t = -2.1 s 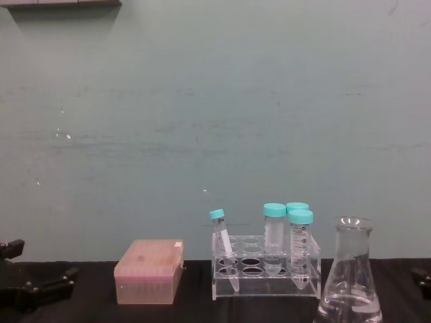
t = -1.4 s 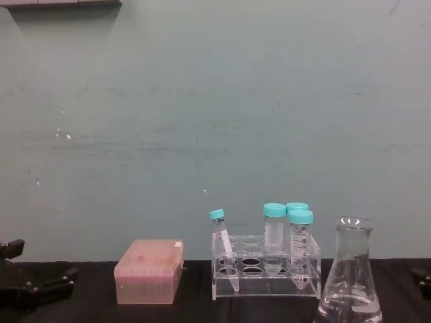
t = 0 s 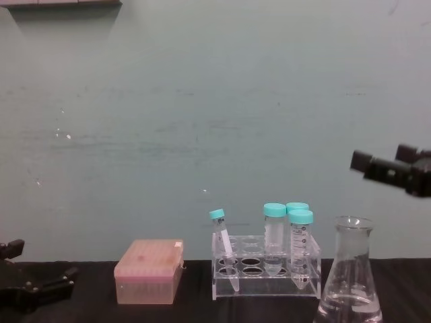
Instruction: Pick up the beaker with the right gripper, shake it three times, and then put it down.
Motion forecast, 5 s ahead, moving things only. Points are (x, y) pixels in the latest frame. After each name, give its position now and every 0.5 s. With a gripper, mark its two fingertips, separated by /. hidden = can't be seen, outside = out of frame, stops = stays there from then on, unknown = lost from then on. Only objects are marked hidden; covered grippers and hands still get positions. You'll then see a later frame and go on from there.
robot's right gripper: (353, 171)/(396, 163) (349, 228)/(392, 222) (354, 258)/(398, 251) (350, 268)/(394, 260) (337, 267)/(381, 259) (324, 267)/(367, 259) (318, 256)/(361, 249) (317, 255)/(360, 247) (315, 258)/(358, 247) (317, 257)/(361, 246) (321, 256)/(356, 247)

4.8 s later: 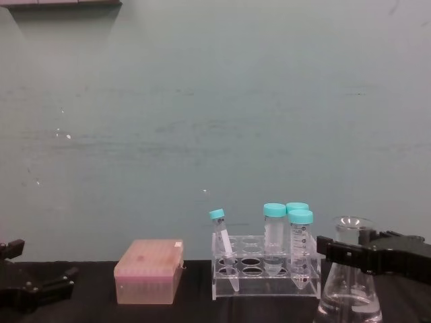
clear glass conical flask with liquid: (350, 280) (352, 279) (352, 279) (364, 260) (351, 252) (371, 247) (392, 242) (411, 234) (419, 231) (394, 247) (389, 266)
robot's right gripper: (318, 256)/(359, 246) (327, 254)/(350, 249) (329, 254)/(349, 249) (338, 222)/(357, 217) (338, 206)/(356, 209) (356, 192)/(365, 212) (346, 206)/(364, 203) (384, 227)/(394, 201) (378, 230)/(387, 204) (369, 210)/(389, 205) (367, 228)/(387, 226)

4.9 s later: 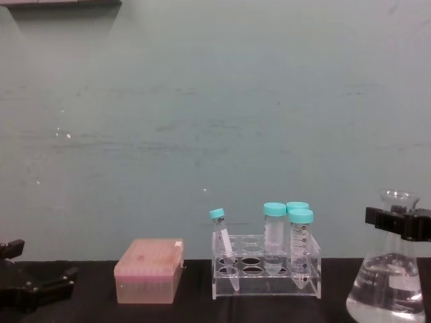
clear glass conical flask with liquid: (390, 265) (387, 267) (387, 267) (346, 257) (348, 254) (405, 256) (420, 247) (430, 240) (407, 240) (389, 247) (388, 249)
robot's right gripper: (369, 226)/(389, 224) (365, 229)/(385, 227) (365, 229)/(386, 227) (361, 199)/(373, 217) (368, 202)/(377, 225) (382, 215)/(401, 213) (398, 228)/(413, 207) (397, 234)/(408, 210) (380, 207)/(399, 199) (368, 205)/(387, 205) (366, 208)/(386, 205)

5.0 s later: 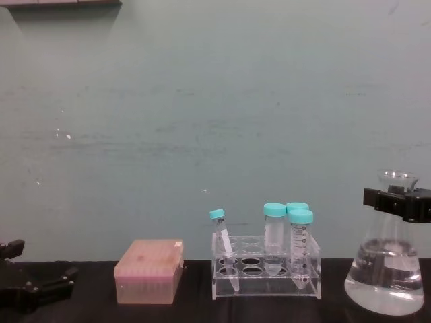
clear glass conical flask with liquid: (388, 249) (388, 248) (385, 248) (354, 214) (384, 227) (415, 240) (427, 234) (425, 244) (407, 255) (394, 258) (390, 259)
robot's right gripper: (366, 208)/(386, 205) (366, 207)/(386, 204) (365, 206)/(384, 204) (375, 160)/(384, 181) (376, 166)/(384, 189) (386, 200)/(407, 198) (401, 216)/(418, 196) (402, 215)/(421, 200) (388, 208)/(406, 215) (379, 214)/(398, 217) (376, 215)/(396, 214)

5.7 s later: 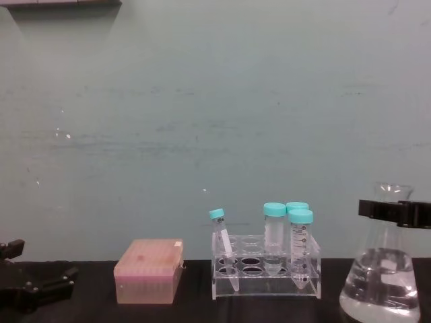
clear glass conical flask with liquid: (384, 260) (366, 264) (362, 269) (358, 273) (356, 275) stops
robot's right gripper: (362, 219)/(381, 218) (339, 223)/(359, 220) (334, 236)/(354, 231) (329, 243)/(349, 238) (329, 246)/(348, 241) (325, 249)/(345, 243) (323, 252)/(342, 246) (324, 250)/(343, 244) stops

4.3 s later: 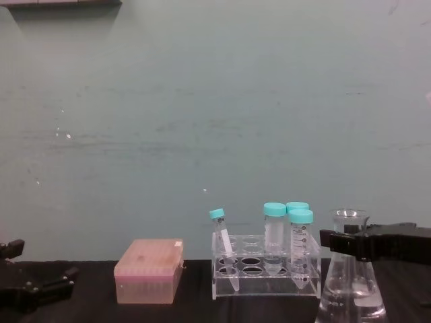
robot's right gripper: (324, 249)/(343, 243) (325, 249)/(344, 244) (327, 248)/(347, 242) (330, 249)/(349, 243) (322, 253)/(342, 247) (320, 253)/(340, 248) (320, 254)/(339, 249) (319, 255)/(339, 250) (314, 257)/(343, 249) (308, 259)/(351, 247) (312, 265)/(355, 253)

